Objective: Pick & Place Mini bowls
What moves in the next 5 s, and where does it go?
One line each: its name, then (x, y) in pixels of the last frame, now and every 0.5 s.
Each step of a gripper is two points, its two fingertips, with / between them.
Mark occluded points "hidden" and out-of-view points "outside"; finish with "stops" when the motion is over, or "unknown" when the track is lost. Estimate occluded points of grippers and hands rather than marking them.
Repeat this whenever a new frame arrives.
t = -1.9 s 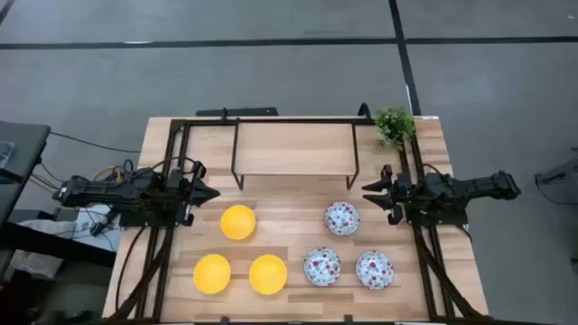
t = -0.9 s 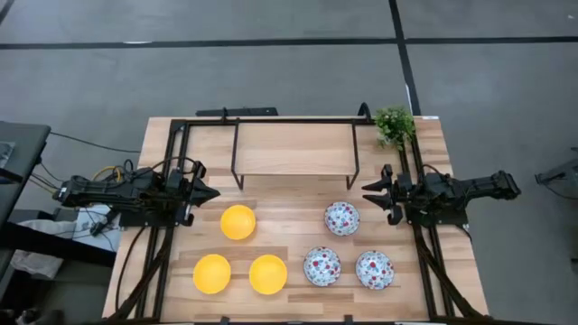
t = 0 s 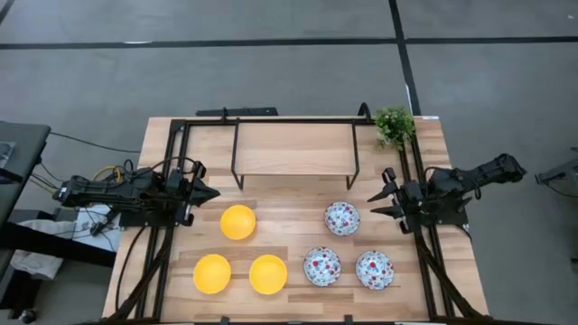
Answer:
robot's right gripper: (369, 211)/(366, 203) (369, 227)/(367, 221) (362, 234)/(363, 230) (350, 231)/(352, 227) (362, 226)/(366, 224) (363, 220)/(369, 215) (356, 223)/(362, 218) (357, 222)/(363, 219) (353, 216)/(359, 214) stops

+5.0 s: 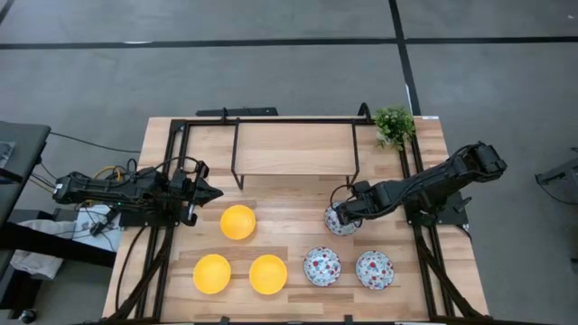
floral bowl with red outside: (342, 218) (342, 218) (341, 218) (336, 222) (322, 223) (312, 190) (306, 150) (299, 129) (286, 132) (274, 135) (268, 135)
robot's left gripper: (224, 194)/(223, 194) (223, 193)/(223, 194) (222, 193)/(222, 193) (221, 192)/(221, 192) (221, 191)/(221, 191) (224, 182)/(221, 189) (230, 157)/(231, 170) (254, 138)/(260, 151) (254, 129)/(261, 141) (253, 128)/(261, 138) (253, 129)/(258, 135)
robot's right gripper: (353, 213)/(360, 211) (351, 214)/(357, 213) (353, 213)/(353, 213) (349, 216)/(349, 216) (332, 217)/(332, 217) (322, 177)/(322, 177) (322, 134)/(322, 134) (315, 119)/(316, 119) (305, 124)/(306, 124) (283, 126)/(284, 126) (283, 126)/(283, 125)

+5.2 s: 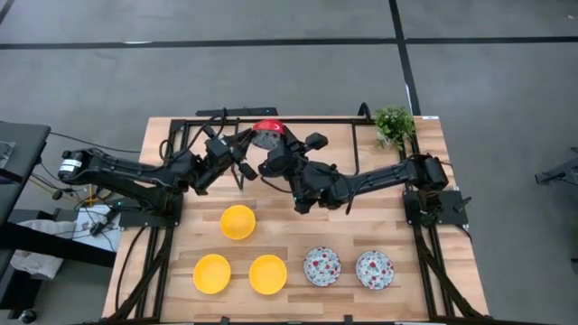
floral bowl with red outside: (268, 135) (270, 136) (272, 145) (268, 143) (258, 135) (256, 140) (260, 141) (264, 141) (267, 143) (263, 139) (268, 138)
robot's left gripper: (254, 130)/(255, 132) (257, 134)/(257, 134) (260, 137)/(260, 138) (256, 134)/(256, 134) (238, 117)/(238, 117) (247, 134)/(247, 135) (249, 128)/(249, 128) (259, 132)/(259, 132) (258, 138)/(258, 138) (250, 136)/(251, 136) (257, 136)/(257, 136)
robot's right gripper: (283, 126)/(283, 125) (283, 128)/(283, 128) (280, 131)/(284, 128) (280, 132)/(289, 125) (280, 147)/(292, 137) (288, 138)/(300, 131) (331, 130)/(344, 123) (352, 154)/(359, 145) (361, 183)/(363, 177) stops

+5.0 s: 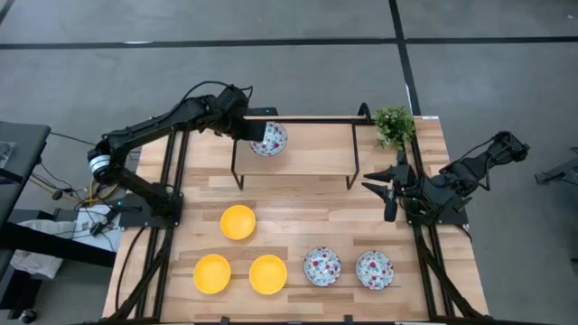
robot's left gripper: (257, 136)/(257, 136) (254, 137)/(255, 138) (256, 139)/(257, 139) (256, 140)/(256, 140) (255, 140)/(257, 140) (253, 140)/(258, 141) (244, 135)/(250, 136) (245, 173)/(248, 179) (244, 186)/(246, 191) (238, 182)/(239, 187) (238, 182)/(239, 187)
robot's right gripper: (362, 183)/(363, 177) (362, 183)/(363, 177) (362, 183)/(363, 177) (362, 184)/(363, 177) (362, 184)/(363, 177) (362, 185)/(363, 179) (362, 186)/(363, 179) (362, 206)/(362, 200) (363, 233)/(363, 230) (392, 260)/(392, 259) (388, 257)/(392, 253)

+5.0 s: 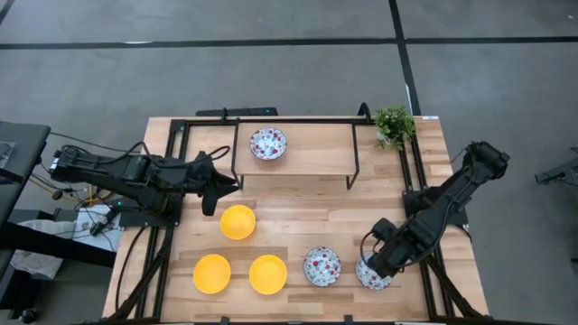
floral bowl with red outside: (375, 270) (375, 270) (375, 270) (375, 270) (374, 270) (371, 266) (364, 256) (360, 252) (358, 251) (351, 242) (330, 205)
robot's left gripper: (238, 182)/(239, 187) (238, 184)/(239, 190) (238, 184)/(240, 189) (239, 184)/(240, 189) (239, 183)/(240, 189) (241, 181)/(241, 187) (247, 183)/(248, 189) (252, 192)/(253, 197) (252, 191)/(253, 197) (259, 195)/(259, 201) (270, 192)/(270, 198)
robot's right gripper: (388, 257)/(392, 253) (386, 274)/(396, 265) (387, 272)/(397, 267) (386, 268)/(392, 266) (388, 264)/(389, 264) (382, 256)/(382, 256) (373, 246)/(373, 246) (371, 244)/(371, 244) (370, 244)/(370, 244) (360, 234)/(360, 234) (339, 188)/(339, 188)

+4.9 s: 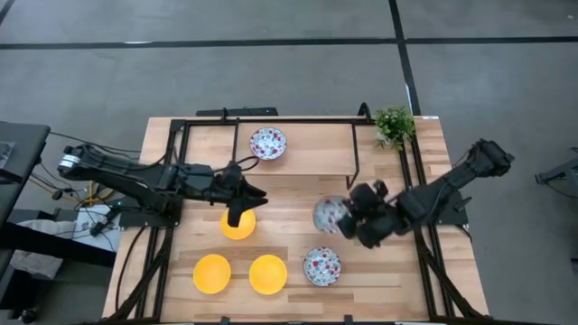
floral bowl with red outside: (333, 216) (315, 162) (302, 127) (287, 124) (277, 121) (275, 122) (276, 122) (275, 117) (273, 119) (272, 122) (269, 124)
robot's left gripper: (268, 194)/(268, 200) (273, 171)/(273, 178) (264, 136)/(268, 144) (263, 126)/(267, 134) (259, 122)/(264, 129) (246, 115)/(252, 121) (251, 119)/(256, 125) (247, 124)/(253, 131) (247, 121)/(253, 127) (251, 117)/(257, 124) (256, 118)/(260, 122)
robot's right gripper: (343, 200)/(343, 200) (329, 148)/(329, 148) (320, 121)/(320, 121) (305, 116)/(305, 116) (293, 116)/(293, 116) (292, 116)/(292, 116) (292, 115)/(292, 115) (291, 112)/(291, 112) (288, 113)/(288, 113) (287, 117)/(287, 117) (285, 121)/(285, 121)

